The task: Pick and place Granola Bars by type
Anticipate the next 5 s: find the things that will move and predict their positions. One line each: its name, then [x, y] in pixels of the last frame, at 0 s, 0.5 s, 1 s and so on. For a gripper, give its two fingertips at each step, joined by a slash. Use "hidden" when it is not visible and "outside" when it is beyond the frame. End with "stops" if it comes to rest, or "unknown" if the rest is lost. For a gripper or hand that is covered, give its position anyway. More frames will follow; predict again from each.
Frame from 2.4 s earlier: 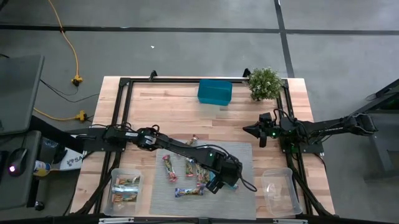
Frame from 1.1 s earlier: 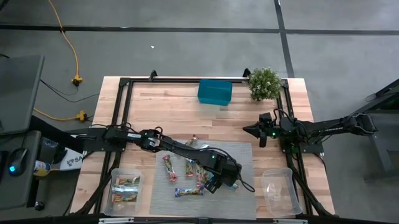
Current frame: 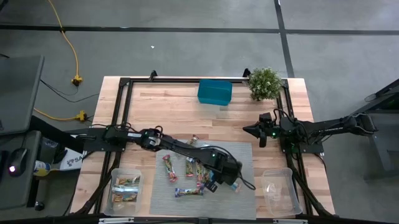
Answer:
light blue granola bar: [228, 182] [233, 163] [206, 139] [178, 123] [150, 131] hidden hidden [127, 185] stops
robot's left gripper: [226, 177]/[224, 179] [230, 161]/[229, 163] [202, 136]/[201, 138] [174, 122]/[173, 125] [129, 148]/[129, 150] [105, 175]/[106, 178] [118, 188]/[118, 190] [124, 189]/[124, 191] [121, 186]/[121, 196] [128, 165]/[129, 175] [175, 149]/[179, 158]

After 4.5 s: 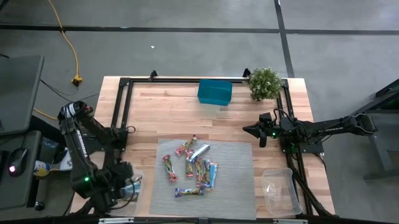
robot's left gripper: [128, 165]/[129, 175] [175, 149]/[179, 158] [220, 151]/[224, 158] [220, 162]/[224, 168] [200, 153]/[203, 161] [201, 147]/[204, 155] [200, 149]/[203, 157] [201, 150]/[203, 154] [205, 151]/[206, 153] [217, 122]/[217, 124] [215, 82]/[215, 84]

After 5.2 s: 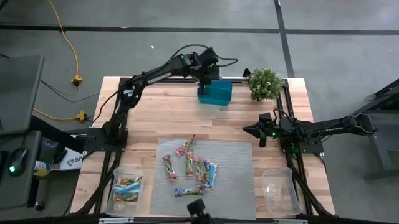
robot's left gripper: [211, 78]/[211, 80] [211, 86]/[210, 87] [217, 88]/[216, 90] [217, 86]/[215, 92] [217, 79]/[215, 86] [208, 77]/[209, 84] [188, 74]/[190, 82] [162, 76]/[167, 84] [154, 94]/[159, 101] [152, 129]/[157, 135] [168, 166]/[172, 173]

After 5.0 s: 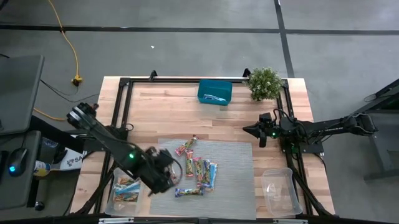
dark blue granola bar: [190, 192] [190, 192] [190, 192] [190, 192] [190, 192] [190, 192] [190, 191] [190, 190] [190, 190] [199, 180] [208, 169]
robot's left gripper: [168, 166]/[172, 173] [183, 183]/[184, 191] [188, 187]/[188, 195] [189, 186]/[188, 194] [189, 186]/[188, 197] [189, 185]/[187, 199] [189, 183]/[188, 195] [190, 184]/[189, 193] [189, 186]/[189, 193] [190, 189]/[189, 193] [203, 169]/[202, 174]

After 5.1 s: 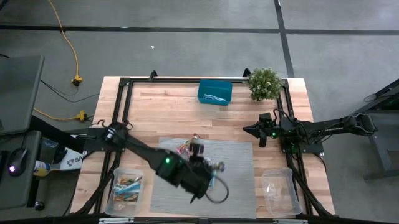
dark blue granola bar: [209, 167] [221, 123] [216, 98] [209, 68] [205, 60] [207, 72] [211, 80] [216, 83] [215, 88] [214, 94] [214, 94]
robot's left gripper: [207, 161]/[206, 165] [217, 119]/[217, 123] [212, 92]/[212, 96] [208, 62]/[207, 66] [204, 57]/[204, 61] [209, 71]/[208, 75] [212, 78]/[212, 81] [217, 82]/[216, 85] [216, 82]/[215, 85] [215, 82]/[214, 87] [215, 72]/[214, 77]

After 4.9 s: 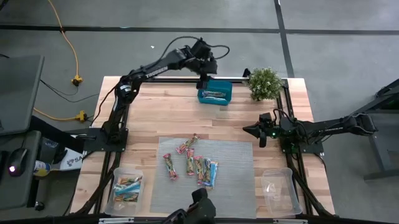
robot's left gripper: [216, 74]/[215, 79] [202, 71]/[202, 76] [186, 91]/[188, 97] [191, 126]/[194, 132] [199, 153]/[203, 158] [211, 165]/[214, 170] [210, 163]/[215, 167] [209, 165]/[213, 169] stops

